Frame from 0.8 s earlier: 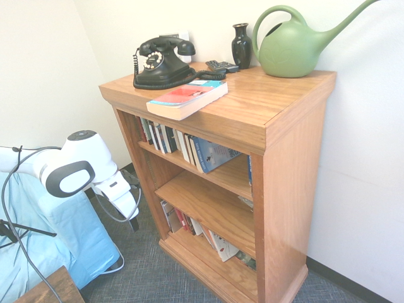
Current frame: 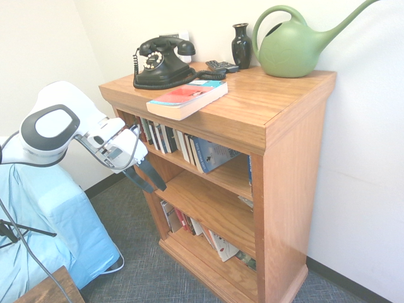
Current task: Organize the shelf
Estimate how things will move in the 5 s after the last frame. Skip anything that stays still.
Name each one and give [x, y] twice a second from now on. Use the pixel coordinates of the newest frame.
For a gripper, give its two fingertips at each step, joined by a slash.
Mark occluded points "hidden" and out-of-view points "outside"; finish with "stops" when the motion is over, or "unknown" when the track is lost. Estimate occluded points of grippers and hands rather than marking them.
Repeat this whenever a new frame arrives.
red and turquoise paperback book: [187, 98] [187, 98] [187, 98] [187, 98] [187, 98] [187, 97] [187, 95] [176, 86] [155, 89] [132, 121] [136, 156]
gripper: [162, 190]/[149, 192] [165, 128]/[160, 151] [160, 93]/[160, 121] [178, 86]/[177, 114] [183, 89]/[181, 116] [182, 93]/[180, 110] [180, 96]/[180, 102] [175, 87]/[175, 92] [147, 88]/[147, 93] [114, 132]/[113, 134] [125, 173]/[123, 173]

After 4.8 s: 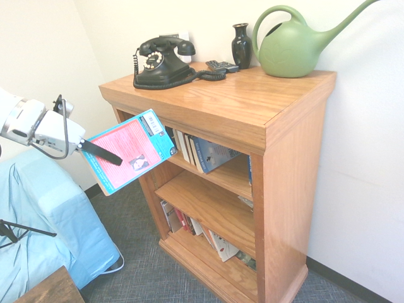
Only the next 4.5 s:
red and turquoise paperback book: [128, 152] [148, 163] [167, 174] [187, 184] [197, 175] [203, 169] [206, 166] stops
gripper: [118, 161]/[117, 162] [139, 189]/[136, 189] [158, 202]/[156, 201] [178, 191]/[176, 190] [189, 179]/[186, 179] [198, 174]/[195, 173] [201, 165]/[199, 164] [200, 165]/[198, 165] [201, 166]/[196, 164] [189, 168]/[178, 165]

